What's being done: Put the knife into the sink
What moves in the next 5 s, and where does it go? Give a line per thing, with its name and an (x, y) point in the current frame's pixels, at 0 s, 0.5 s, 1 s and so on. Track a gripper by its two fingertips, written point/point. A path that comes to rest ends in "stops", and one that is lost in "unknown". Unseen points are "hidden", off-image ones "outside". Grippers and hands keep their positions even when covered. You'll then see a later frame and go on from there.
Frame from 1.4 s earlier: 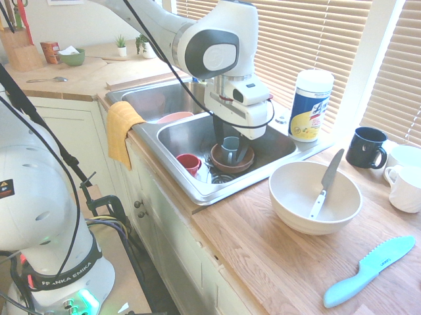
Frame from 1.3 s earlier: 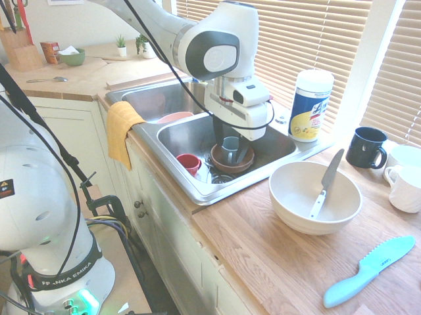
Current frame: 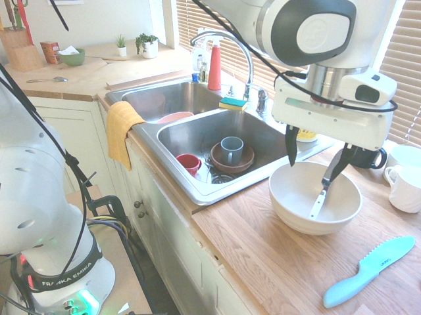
white-handled metal knife: (327, 183) (327, 183) (327, 183) (327, 183) (327, 183) (317, 161) (305, 136) (292, 113) (257, 125) (222, 142) (220, 173)
black two-finger robot gripper: (292, 166)/(330, 182) (303, 186)/(337, 204) (305, 191)/(338, 210) (309, 197)/(334, 211) (311, 205)/(324, 213) (303, 179)/(313, 185) (294, 148)/(301, 152) (283, 119)/(289, 122) (250, 129)/(255, 132) (219, 142)/(223, 146) (218, 175)/(221, 178)

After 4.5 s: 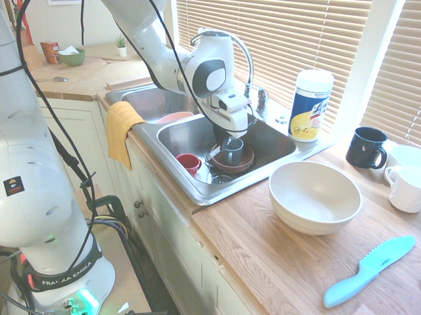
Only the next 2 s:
white-handled metal knife: (220, 147) (220, 173) (218, 180) stops
black two-finger robot gripper: (219, 146)/(222, 150) (218, 175)/(221, 178) (216, 182)/(220, 186) (214, 181)/(221, 187) (211, 180)/(222, 189)

